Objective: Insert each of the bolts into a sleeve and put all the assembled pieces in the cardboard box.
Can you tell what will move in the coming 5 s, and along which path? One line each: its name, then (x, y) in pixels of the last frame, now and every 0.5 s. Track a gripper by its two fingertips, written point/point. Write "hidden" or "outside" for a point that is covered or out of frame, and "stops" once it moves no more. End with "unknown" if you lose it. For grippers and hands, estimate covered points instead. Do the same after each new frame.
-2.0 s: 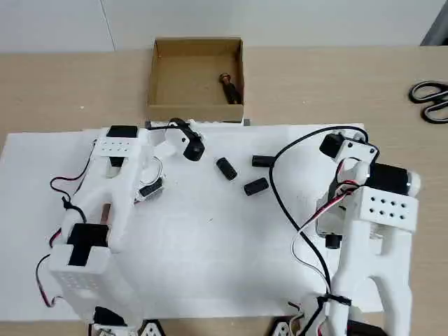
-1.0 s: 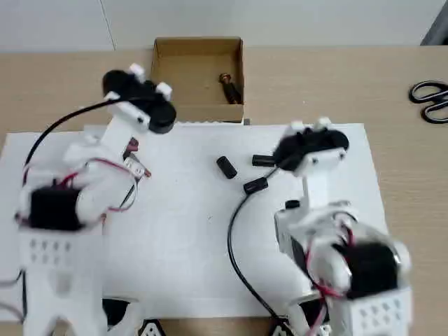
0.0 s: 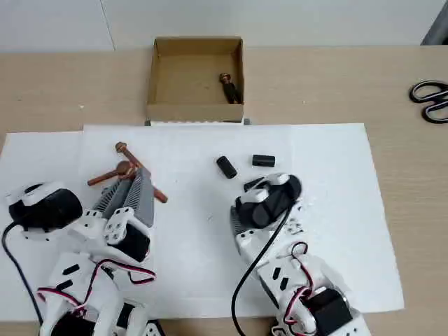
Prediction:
copper bolt: (142, 184) (172, 190) (190, 201) (194, 199) (197, 201) (201, 210) (206, 220) (211, 227) (224, 222) (242, 211) (261, 200)
black sleeve: (243, 208) (221, 216) (217, 223) (213, 225) (213, 226) (212, 227) (211, 229) (212, 229) hidden hidden hidden
left gripper: (129, 172)/(143, 167) (157, 178)/(171, 171) (176, 185)/(190, 182) (180, 183)/(195, 179) (184, 185)/(199, 182) (189, 198)/(204, 199) (194, 214)/(208, 220) (196, 215)/(213, 232) (187, 210)/(205, 229) (171, 206)/(185, 218) (156, 203)/(166, 207)
right gripper: (232, 207)/(250, 201) (209, 216)/(227, 209) (203, 223)/(223, 216) (200, 226)/(220, 219) (201, 227)/(220, 219) (200, 229)/(219, 221) (200, 232)/(218, 223) (201, 232)/(219, 222) (213, 224)/(231, 215) (231, 212)/(249, 206) (250, 200)/(267, 196)

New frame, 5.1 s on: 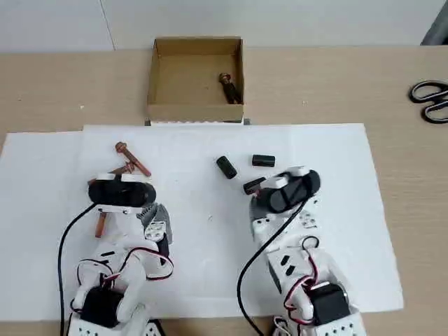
copper bolt: (265, 197) (256, 133) (248, 68) (230, 43) (213, 66) (210, 79) (215, 86) stops
black sleeve: hidden hidden (240, 45) (232, 41) hidden hidden (216, 87) hidden (217, 87) stops
right gripper: (253, 197)/(271, 194) (245, 136)/(262, 133) (237, 75)/(252, 71) (222, 50)/(237, 45) (207, 72)/(222, 66) (202, 85)/(219, 79) (203, 92)/(224, 85) (197, 124)/(218, 117) (207, 147)/(228, 138) (213, 163)/(233, 154) (216, 169)/(234, 161)

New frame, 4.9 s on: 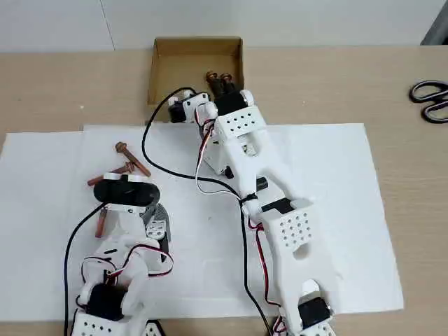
black sleeve: (226, 168) (226, 168) (229, 167) (265, 160) (318, 205) (347, 245) hidden hidden hidden hidden hidden
left gripper: (152, 202)/(161, 204) (152, 202)/(161, 204) (152, 202)/(161, 204) (140, 200)/(149, 203) (105, 187)/(116, 191) (78, 193)/(97, 197) (80, 202)/(99, 206) (84, 198)/(103, 202) (89, 193)/(108, 197) (94, 197)/(110, 201) (99, 201)/(111, 204)
right gripper: (215, 169)/(234, 160) (218, 169)/(232, 162) (221, 167)/(235, 160) (257, 158)/(272, 153) (309, 203)/(325, 199) (338, 241)/(354, 243) (348, 251)/(364, 256) (351, 252)/(366, 259) stops

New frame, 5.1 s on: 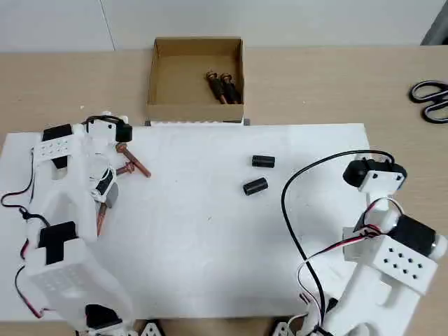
copper bolt: (103, 212) hidden hidden (100, 141) (138, 156) (157, 173) (168, 189) (181, 201) (193, 204) (190, 196) (191, 194)
black sleeve: hidden hidden hidden (300, 198) (265, 192) (248, 203) (237, 218) (226, 225) (218, 222) stops
left gripper: (100, 202)/(111, 205) (91, 196)/(101, 200) (81, 190)/(92, 194) (89, 144)/(101, 143) (125, 142)/(140, 138) (141, 159)/(157, 154) (152, 177)/(167, 172) (165, 190)/(180, 185) (178, 191)/(193, 188) (175, 185)/(190, 180) (176, 183)/(191, 177)
right gripper: (352, 251)/(367, 257) (343, 242)/(358, 245) (333, 234)/(349, 234) (300, 211)/(315, 201) (258, 199)/(273, 186) (241, 210)/(256, 196) (230, 225)/(245, 211) (220, 232)/(234, 218) (212, 230)/(227, 216) stops

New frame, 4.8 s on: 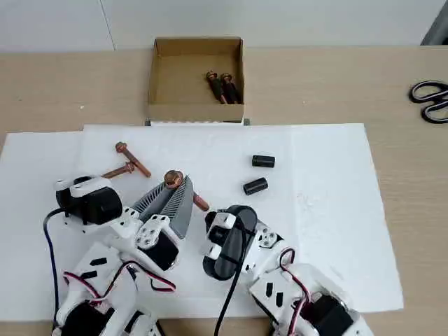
copper bolt: (188, 191) (196, 197) (198, 199) (206, 203) (214, 213) (216, 221) (221, 221) (240, 207) (274, 196) (287, 169) (268, 115)
left gripper: (173, 181)/(188, 176) (180, 184)/(195, 180) (183, 186)/(198, 181) (192, 190)/(206, 186) (199, 202)/(215, 199) (202, 211)/(216, 211) (194, 205)/(216, 217) (157, 192)/(197, 196) (138, 196)/(160, 199) (130, 199)/(140, 201) (137, 200)/(146, 203)
right gripper: (211, 230)/(225, 215) (215, 225)/(230, 211) (215, 225)/(230, 211) (216, 224)/(230, 210) (216, 225)/(230, 211) (211, 228)/(225, 213) (215, 227)/(229, 213) (232, 212)/(247, 200) (262, 196)/(279, 191) (273, 168)/(290, 165) (256, 119)/(273, 114)

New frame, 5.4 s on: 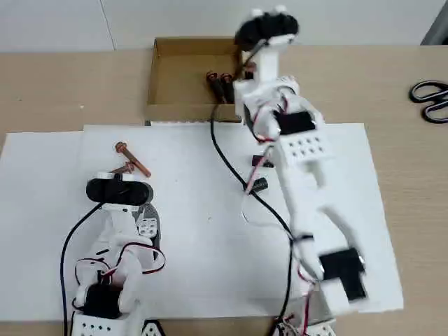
copper bolt: (252, 71) (230, 62) hidden hidden (163, 88) stops
black sleeve: (250, 76) (229, 63) hidden hidden (164, 94) (160, 94) stops
left gripper: (142, 201)/(151, 204) (142, 201)/(151, 204) (142, 201)/(151, 204) (138, 200)/(147, 203) (133, 199)/(142, 202) stops
right gripper: (242, 81)/(258, 74) (222, 69)/(237, 61) (201, 75)/(218, 67) (200, 92)/(220, 85) (213, 119)/(234, 112) (228, 159)/(249, 150) (240, 162)/(257, 149) (252, 165)/(264, 149) (257, 168)/(267, 151) stops

